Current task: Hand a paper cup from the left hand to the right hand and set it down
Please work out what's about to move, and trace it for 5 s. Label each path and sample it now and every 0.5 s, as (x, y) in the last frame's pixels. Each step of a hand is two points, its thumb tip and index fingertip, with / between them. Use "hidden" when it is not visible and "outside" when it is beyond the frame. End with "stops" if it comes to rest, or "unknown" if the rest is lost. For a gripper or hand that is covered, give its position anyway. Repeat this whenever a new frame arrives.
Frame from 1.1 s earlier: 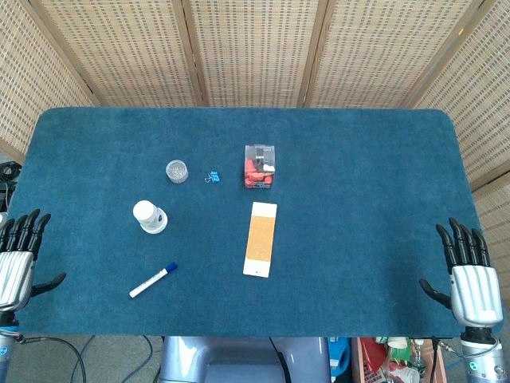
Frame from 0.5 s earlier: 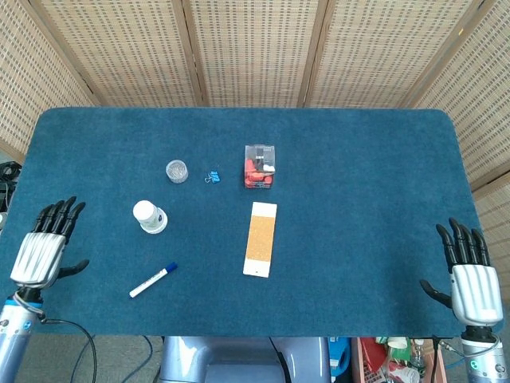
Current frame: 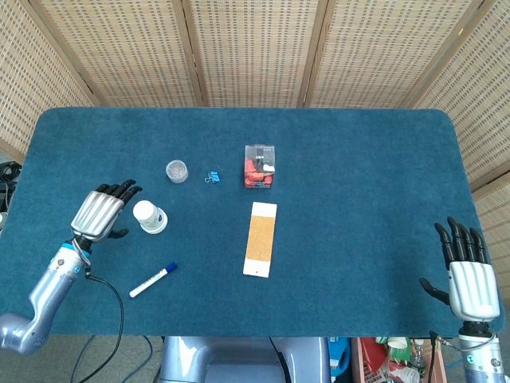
white paper cup: (150, 217) (150, 217) (150, 217) (152, 211) (182, 208) (227, 214) (274, 223) (284, 226) stops
white paper cup: (151, 219) (151, 219) (151, 219) (155, 211) (184, 209) (229, 215) (277, 225) (287, 228) (289, 228) (291, 230) (294, 230)
left robot hand: (128, 231)/(142, 188) (135, 226)/(146, 191) (142, 227)/(150, 199) (144, 219)/(145, 195) (170, 217)/(165, 190) (213, 223)/(210, 194) (260, 229)/(259, 201) (272, 232)/(270, 204) (275, 234)/(272, 206) stops
right robot hand: (421, 278)/(435, 223) (420, 278)/(434, 223) (421, 277)/(436, 222) (419, 278)/(433, 222) (400, 266)/(398, 224) (367, 252)/(354, 222) (328, 239)/(313, 217) (288, 228)/(271, 202) (283, 227)/(264, 199) (285, 228)/(265, 201) (291, 228)/(273, 200)

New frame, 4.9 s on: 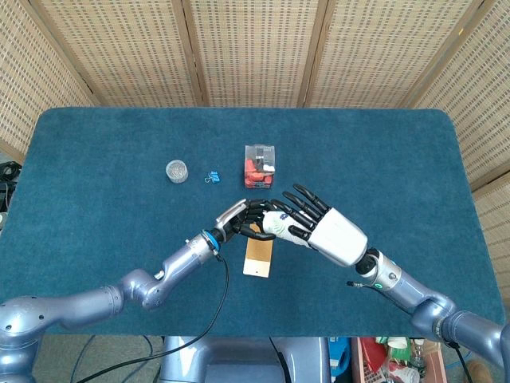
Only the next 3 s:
white paper cup: (285, 227) (281, 223) (226, 198) (167, 196) (119, 203) (128, 206) (128, 207)
white paper cup: (292, 230) (300, 231) (334, 231) (355, 236) (363, 247) (360, 259) (362, 259)
left robot hand: (276, 237)/(274, 209) (270, 231)/(270, 204) (214, 208)/(212, 181) (155, 204)/(155, 178) (109, 211)/(111, 187) (108, 208)/(107, 153) (85, 228)/(68, 170)
right robot hand: (289, 228)/(272, 200) (296, 227)/(279, 199) (329, 225)/(313, 198) (342, 226)/(327, 202) (345, 228)/(334, 206) (351, 233)/(326, 200) (387, 260)/(380, 208)

